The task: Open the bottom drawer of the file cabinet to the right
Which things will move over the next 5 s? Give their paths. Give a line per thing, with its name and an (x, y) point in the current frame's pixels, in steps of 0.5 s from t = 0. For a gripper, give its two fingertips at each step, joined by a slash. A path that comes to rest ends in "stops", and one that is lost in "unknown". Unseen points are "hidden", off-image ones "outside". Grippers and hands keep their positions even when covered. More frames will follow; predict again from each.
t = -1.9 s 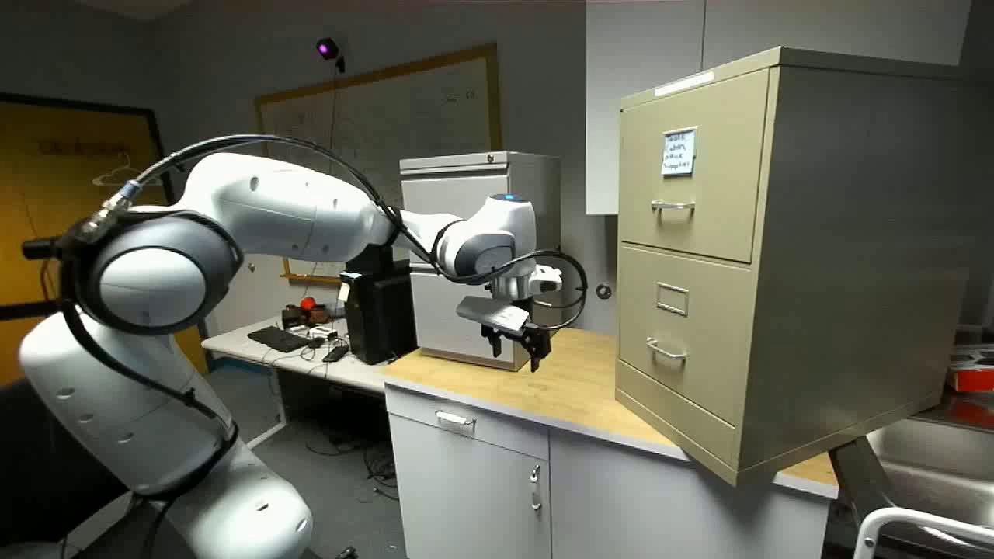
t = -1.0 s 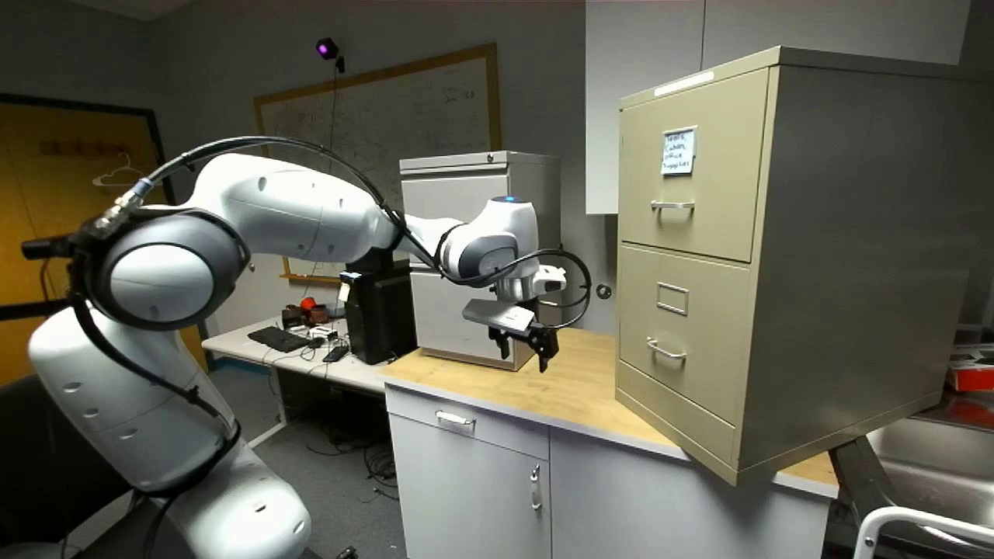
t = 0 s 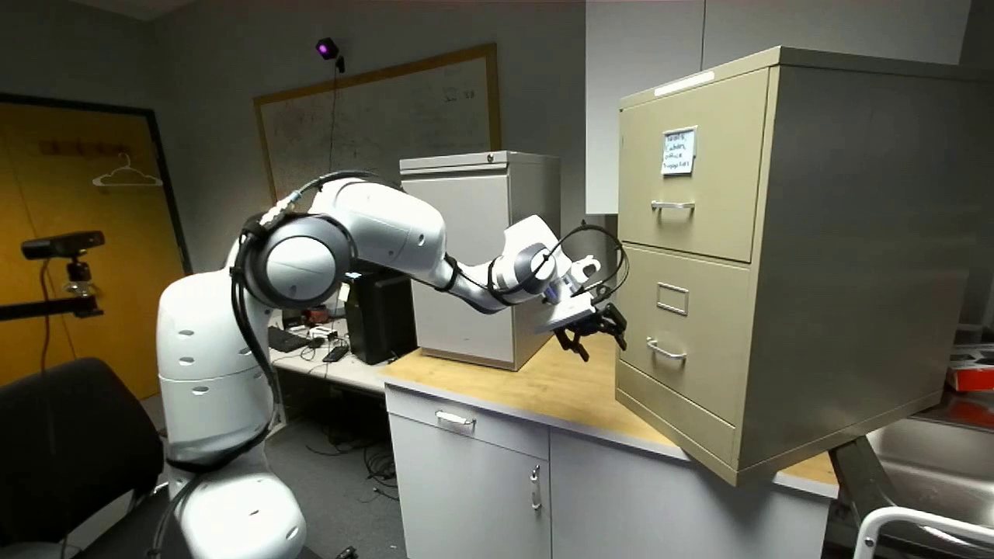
gripper: (625, 348)/(590, 359) (641, 347)/(607, 361) (655, 339)/(621, 354) (662, 340)/(628, 357) (661, 343)/(629, 361) (660, 350)/(628, 366) (662, 352)/(634, 365) (662, 351)/(653, 355) stops

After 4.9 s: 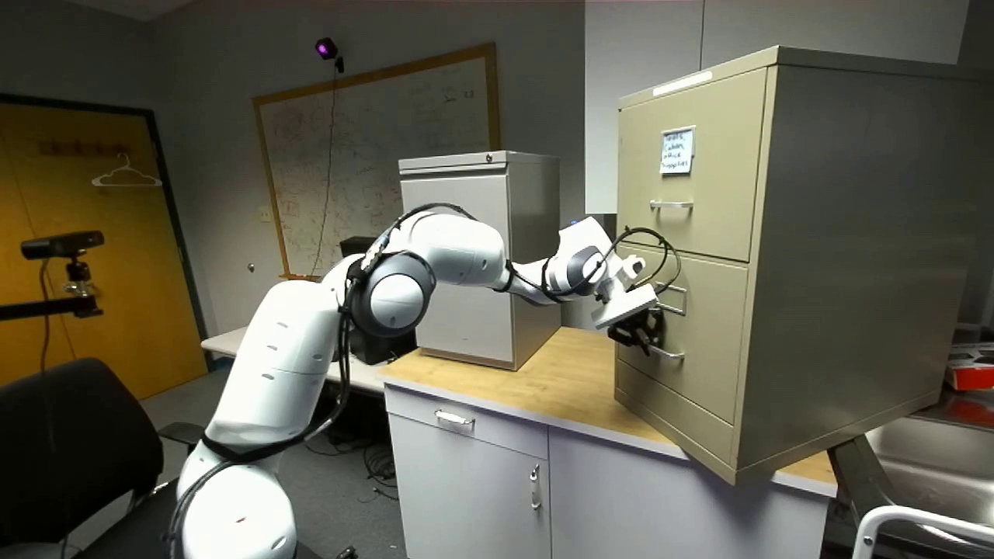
beige file cabinet drawer: (679, 331) (676, 332) (670, 336) (664, 339) (657, 344) (647, 349) (633, 353) (615, 359) (604, 362) (595, 364) (593, 365)
gripper: (658, 351)/(651, 354) (653, 352)/(646, 355) (640, 356)/(633, 358) (623, 360)/(616, 362) (607, 364)/(599, 367) (585, 370)/(578, 373) (557, 377)/(550, 382) (523, 386)/(516, 390) (490, 393)/(463, 411) (484, 394)/(444, 419) (484, 394)/(445, 419)

